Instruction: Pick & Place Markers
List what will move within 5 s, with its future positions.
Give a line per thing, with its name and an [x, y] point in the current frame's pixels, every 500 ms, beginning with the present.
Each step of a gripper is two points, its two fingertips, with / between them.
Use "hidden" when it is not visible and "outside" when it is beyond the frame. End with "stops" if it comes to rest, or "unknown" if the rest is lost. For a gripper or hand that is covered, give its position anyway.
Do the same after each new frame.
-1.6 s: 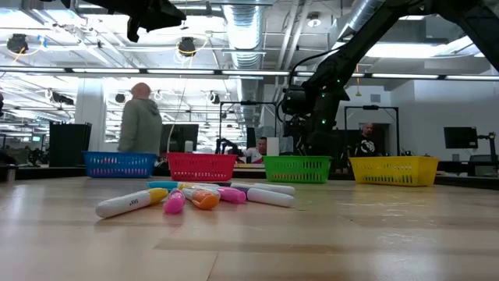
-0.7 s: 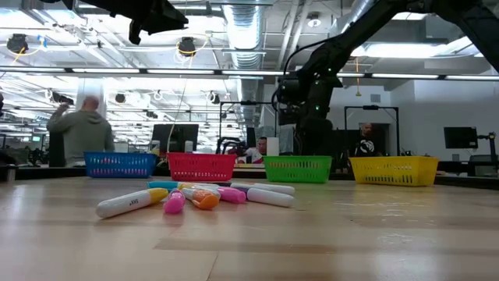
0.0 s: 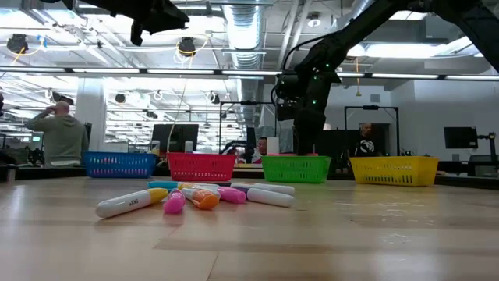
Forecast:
pink highlighter: hidden hidden [274, 104] [243, 37] [218, 4] [204, 6] [197, 5] [189, 2] [167, 15] [148, 55] [137, 105]
robot's left gripper: [186, 24]/[188, 20] [189, 20]/[191, 16] [192, 17]/[193, 12] [195, 8]/[195, 1] [196, 1]/outside [203, 5]/outside outside outside [176, 9]/[176, 4] [149, 74]/[153, 72] [141, 111]/[145, 111]
robot's right gripper: [299, 160]/[299, 161] [301, 160]/[301, 160] [291, 127]/[292, 128] [234, 15]/[235, 19] [205, 3]/[205, 7] outside/[192, 3] outside/[193, 4] outside/[195, 12] [207, 5]/[211, 22] [222, 39]/[225, 55] [231, 51]/[234, 67]

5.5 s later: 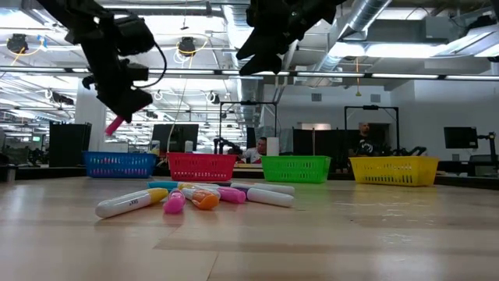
pink highlighter: [122, 117] [117, 130] hidden hidden hidden hidden hidden hidden hidden hidden hidden
robot's left gripper: [125, 119]/[129, 121] [120, 132]/[124, 135] [121, 128]/[128, 133] [159, 55]/[162, 44] outside outside outside outside outside stops
robot's right gripper: [237, 58]/[240, 73] [243, 63]/[245, 78] [249, 67]/[251, 83] [261, 71]/[262, 88] [266, 69]/[267, 84] [259, 69]/[268, 84] [262, 145]/[271, 147] [282, 184]/[283, 178] [281, 194]/[276, 188] [282, 209]/[279, 203] [289, 208]/[288, 207]

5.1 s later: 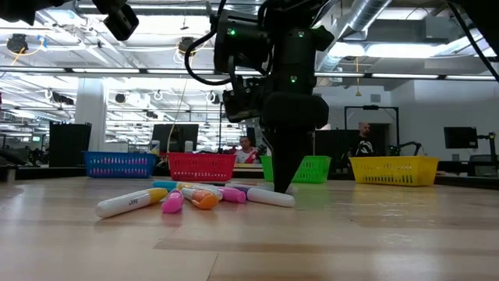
white marker with orange cap: [261, 188] [289, 181] [283, 156] [266, 123] [283, 122] [298, 130] [297, 144] hidden hidden hidden hidden
robot's right gripper: [290, 204]/[289, 203] [308, 183]/[307, 182] [307, 164]/[306, 164] [268, 108]/[268, 109] [291, 114]/[291, 114] [307, 132]/[308, 133] [302, 141]/[304, 142] [289, 136]/[293, 138] [236, 111]/[241, 115] [214, 84]/[226, 89] [228, 123]/[243, 128]

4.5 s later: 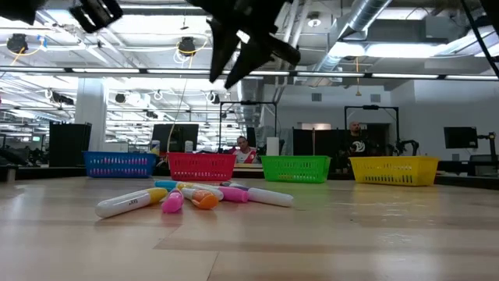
white marker with dark cap: [236, 187] [236, 187] [236, 187] [236, 187] [236, 187] [238, 187] [246, 188] [253, 148] [270, 95] [294, 121] hidden
white marker with blue cap: [188, 187] [188, 187] [188, 187] [188, 187] [188, 187] [169, 186] [146, 186] stops
white marker with yellow cap: [200, 191] [200, 191] [200, 191] [200, 191] [200, 191] [181, 192] [172, 192] stops
robot's right gripper: [214, 84]/[226, 89] [228, 123]/[243, 128] [215, 137]/[229, 143] [214, 156]/[227, 158] [214, 166]/[233, 169] [217, 194]/[240, 196] [230, 201]/[237, 201] [236, 152]/[240, 153] [259, 97]/[261, 98] [288, 122]/[290, 122] [298, 141]/[301, 141]

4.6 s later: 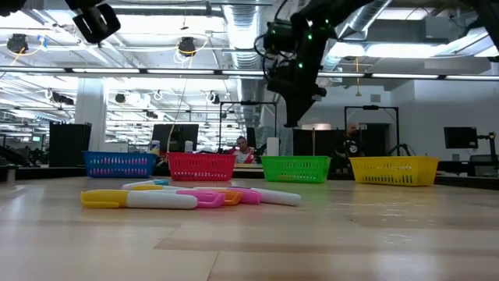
robot's left gripper: outside outside [151, 4]/outside [164, 71]/[170, 45] [180, 20]/outside [179, 36]/[181, 19] [165, 115]/[172, 107] [155, 141]/[164, 134] [161, 141]/[168, 134] [167, 128]/[175, 121] [161, 140]/[175, 128]
robot's right gripper: [290, 126]/[292, 126] [300, 144]/[302, 143] [285, 126]/[288, 126] [250, 41]/[253, 43] [254, 30]/[257, 32] outside/[264, 3] outside/[296, 3] outside [305, 2]/[307, 6] stops

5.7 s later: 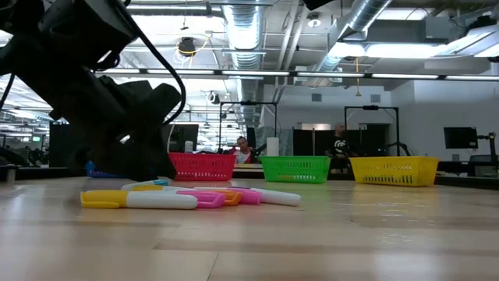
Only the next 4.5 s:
white marker with blue cap: [145, 186] [145, 185] [144, 185] [148, 183] [169, 155] [188, 76] hidden hidden hidden hidden
robot's left gripper: [159, 183]/[174, 177] [155, 190]/[167, 189] [155, 195]/[161, 195] [166, 191]/[170, 190] [192, 167]/[196, 164] [202, 55]/[205, 50] outside outside stops
robot's right gripper: [306, 5]/[308, 9] [306, 5]/[308, 9] [306, 5]/[308, 9] [306, 5]/[307, 9] [306, 5]/[307, 9] outside/[302, 3] outside outside outside outside

